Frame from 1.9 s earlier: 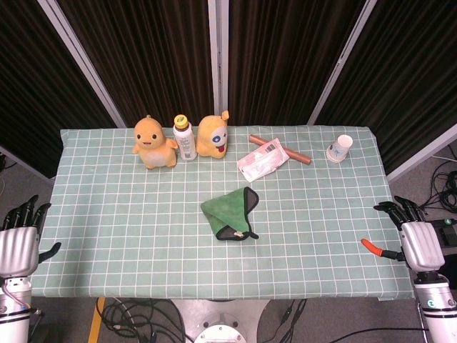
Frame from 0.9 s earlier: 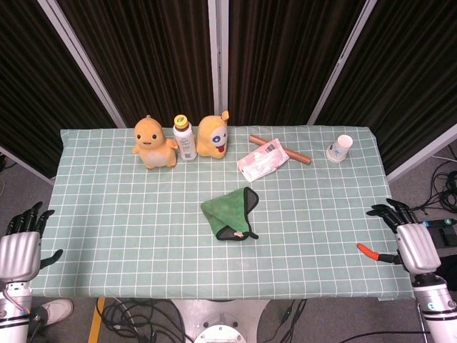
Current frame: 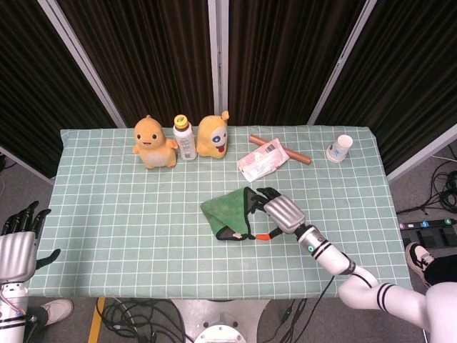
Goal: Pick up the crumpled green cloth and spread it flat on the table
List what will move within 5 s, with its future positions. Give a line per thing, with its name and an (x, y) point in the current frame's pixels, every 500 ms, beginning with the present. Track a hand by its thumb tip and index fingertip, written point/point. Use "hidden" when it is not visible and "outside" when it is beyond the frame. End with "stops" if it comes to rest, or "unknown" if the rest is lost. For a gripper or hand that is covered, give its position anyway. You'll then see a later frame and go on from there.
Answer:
green cloth with black trim: (231, 214) (230, 214) (230, 214) (229, 214) (229, 214) (228, 215) (225, 207) (219, 189) (207, 197) (194, 197) (189, 194)
left robot hand: (59, 250)/(50, 210) (57, 251)/(47, 211) (58, 250)/(48, 210) (57, 250)/(47, 211) (58, 249)/(48, 210) (77, 236)/(70, 196) (114, 220)/(110, 182) (140, 217)/(138, 185) (162, 216)/(156, 191) (174, 211)/(168, 192) (175, 219)/(174, 195)
right robot hand: (256, 237)/(251, 212) (255, 234)/(247, 211) (252, 236)/(240, 210) (244, 232)/(227, 212) (234, 232)/(222, 217) (229, 220)/(221, 208) (226, 197)/(217, 185) (224, 181)/(215, 167) (200, 187)/(192, 175) (184, 178)/(178, 169) (179, 176)/(174, 167)

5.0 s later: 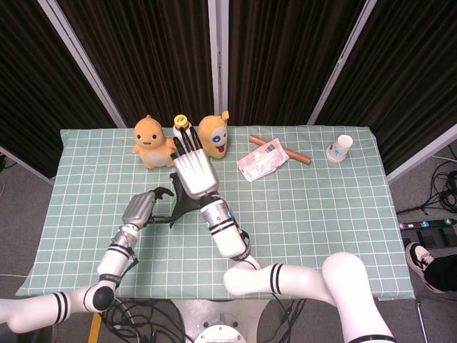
green cloth with black trim: (189, 194) (189, 195) (187, 197) (191, 199) (191, 194) (194, 171) (194, 182) (199, 202) (204, 217) (208, 226) (210, 231)
left robot hand: (175, 219)/(174, 195) (183, 222)/(176, 199) (176, 223)/(170, 208) (166, 219)/(162, 214) (156, 200)/(151, 196) (138, 163)/(131, 162) (142, 183)/(135, 184) (149, 213)/(142, 214) (155, 239)/(150, 237) (159, 252)/(161, 233) (156, 248)/(163, 212)
right robot hand: (179, 176)/(174, 167) (179, 177)/(174, 168) (185, 179)/(178, 169) (197, 183)/(190, 173) (210, 182)/(203, 172) (226, 163)/(219, 151) (237, 181)/(227, 171) (244, 212)/(233, 203) (248, 237)/(237, 229) (247, 248)/(236, 229) (246, 238)/(239, 204)

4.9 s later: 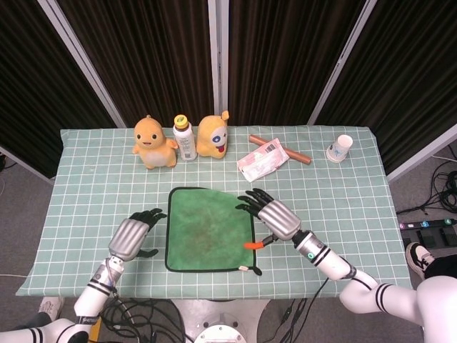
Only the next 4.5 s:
left robot hand: (158, 251)/(166, 215) (148, 234)/(151, 198) (144, 232)/(146, 195) (141, 233)/(144, 196) (141, 233)/(144, 196) (141, 233)/(143, 196) (141, 233)/(144, 197) (139, 234)/(141, 197) (124, 227)/(123, 190) (112, 222)/(109, 185)
right robot hand: (244, 246)/(236, 207) (251, 204)/(251, 190) (238, 199)/(241, 194) (230, 202)/(234, 195) (216, 222)/(218, 216) (218, 224)/(221, 213) (236, 209)/(248, 199) (227, 211)/(239, 202) (257, 204)/(267, 180) (281, 198)/(288, 162)

